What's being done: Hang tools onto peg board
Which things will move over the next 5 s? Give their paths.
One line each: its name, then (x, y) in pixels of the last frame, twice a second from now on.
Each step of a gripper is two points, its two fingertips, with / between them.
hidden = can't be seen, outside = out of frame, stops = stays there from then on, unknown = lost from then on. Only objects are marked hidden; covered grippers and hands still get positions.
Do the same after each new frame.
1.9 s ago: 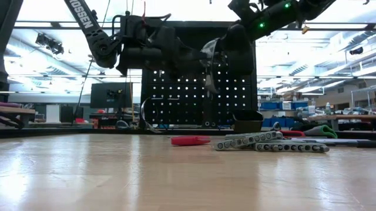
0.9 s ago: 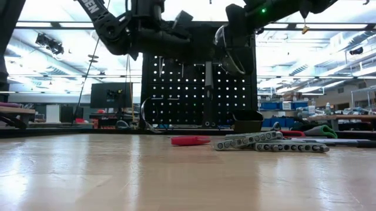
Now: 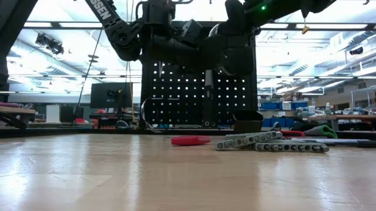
clear safety glasses: (223, 50) (219, 53) (216, 59) (208, 59) (200, 61) (185, 72) (170, 83) (167, 91) (167, 99) (167, 107) (167, 110)
robot's left gripper: (217, 66)/(229, 62) (217, 67)/(227, 66) (216, 73)/(226, 72) (215, 77)/(225, 75) (197, 75)/(206, 74) (185, 88)/(193, 87) (167, 90)/(176, 89) (165, 100)/(174, 98) (165, 110)/(175, 108) (166, 114)/(176, 113) (166, 116)/(177, 115)
robot's right gripper: (216, 33)/(217, 33) (216, 34)/(217, 34) (221, 49)/(223, 47) (227, 57)/(231, 52) (228, 56)/(231, 53) (236, 66)/(239, 69) (240, 77)/(244, 79) (238, 71)/(241, 73) (237, 68)/(240, 71) stops

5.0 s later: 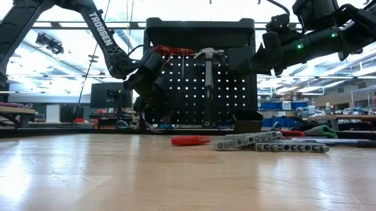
clear safety glasses: (167, 110) (169, 114) (170, 115) stops
robot's left gripper: (166, 116)/(177, 115) (157, 111)/(173, 111) (161, 99)/(174, 99) (180, 107)/(184, 100) (195, 112)/(196, 104) (178, 133)/(179, 136) (181, 134)/(181, 134) (175, 144)/(172, 148) (169, 126)/(170, 136) (175, 123)/(170, 125) (182, 135)/(174, 136)

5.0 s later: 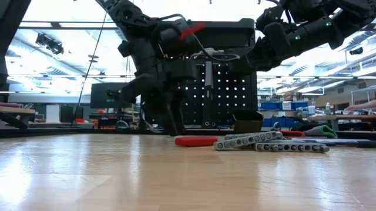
red T-handle hex key: (194, 141) (201, 120) (209, 98) (225, 73) (235, 61) (234, 61) (231, 63) (229, 64) (201, 69) (183, 54) (175, 52)
robot's left gripper: (182, 135)/(174, 136) (176, 145)/(176, 145) (193, 104)/(193, 104) (210, 76)/(210, 76) (222, 64)/(222, 64) (215, 73)/(218, 77) (213, 76)/(214, 78) (205, 88)/(205, 88) (176, 79)/(176, 79) (176, 66)/(176, 66) (173, 68)/(173, 68)
robot's right gripper: (233, 66)/(233, 69) (232, 65)/(233, 68) (235, 66)/(234, 71) (232, 66)/(234, 72) (230, 60)/(230, 63) (230, 62)/(231, 64) (230, 61)/(230, 63) (230, 59)/(231, 66) (233, 60)/(235, 67) (224, 69)/(226, 76) (224, 69)/(226, 75)

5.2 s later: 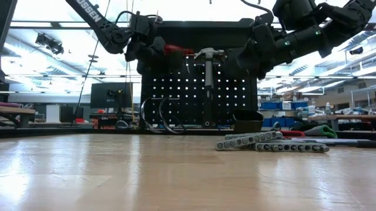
gray bit holder: (248, 141) (248, 141) (248, 141) (248, 141) (248, 141) (248, 141) (248, 141) (248, 141) (248, 141) (247, 141) (246, 114)
robot's left gripper: (173, 72)/(173, 72) (173, 79)/(174, 79) (166, 85)/(175, 86) (181, 93)/(187, 91) (183, 78)/(190, 77) (183, 83)/(190, 80) (159, 61)/(164, 56) (159, 78)/(165, 74) (158, 80)/(164, 76) stops
robot's right gripper: (223, 68)/(225, 74) (223, 66)/(225, 73) (224, 68)/(225, 75) (251, 91)/(249, 96) (255, 88)/(251, 92) (230, 59)/(233, 70) (273, 86)/(274, 92) (286, 105)/(282, 110) (265, 129)/(251, 124) (265, 160)/(257, 154) (259, 99)/(255, 98)

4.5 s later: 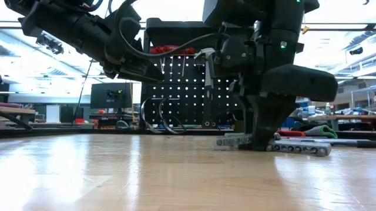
gray bit holder: (247, 141) (246, 112) (244, 83) (246, 99) (247, 115) hidden hidden hidden hidden hidden hidden
gray bit holder: (251, 138) (251, 138) (251, 138) (251, 138) (251, 138) (251, 138) (251, 138) (250, 132) (247, 114) (248, 117) (248, 120)
robot's right gripper: (264, 158)/(258, 153) (257, 92)/(253, 91) (249, 89)/(252, 87) (243, 103)/(248, 102) (241, 106)/(249, 106) (240, 95)/(242, 100) (265, 114)/(260, 120) (268, 154)/(262, 149) (253, 109)/(252, 107) (244, 102)/(247, 100) (243, 110)/(250, 108)

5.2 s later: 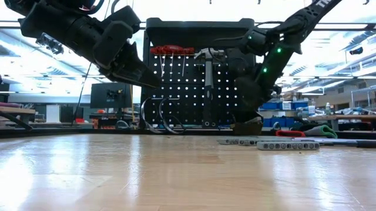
gray bit holder: (288, 145) (290, 146) (291, 146) (291, 145) (272, 127) (246, 105) (247, 114) (248, 120) stops
robot's right gripper: (242, 111)/(250, 111) (258, 102)/(252, 108) (297, 124)/(287, 129) (301, 166)/(292, 162) (268, 117)/(266, 115) (249, 106)/(251, 103) (245, 111)/(253, 107) (248, 98)/(249, 100) (282, 128)/(277, 124) (288, 153)/(279, 148) (270, 133)/(268, 132)

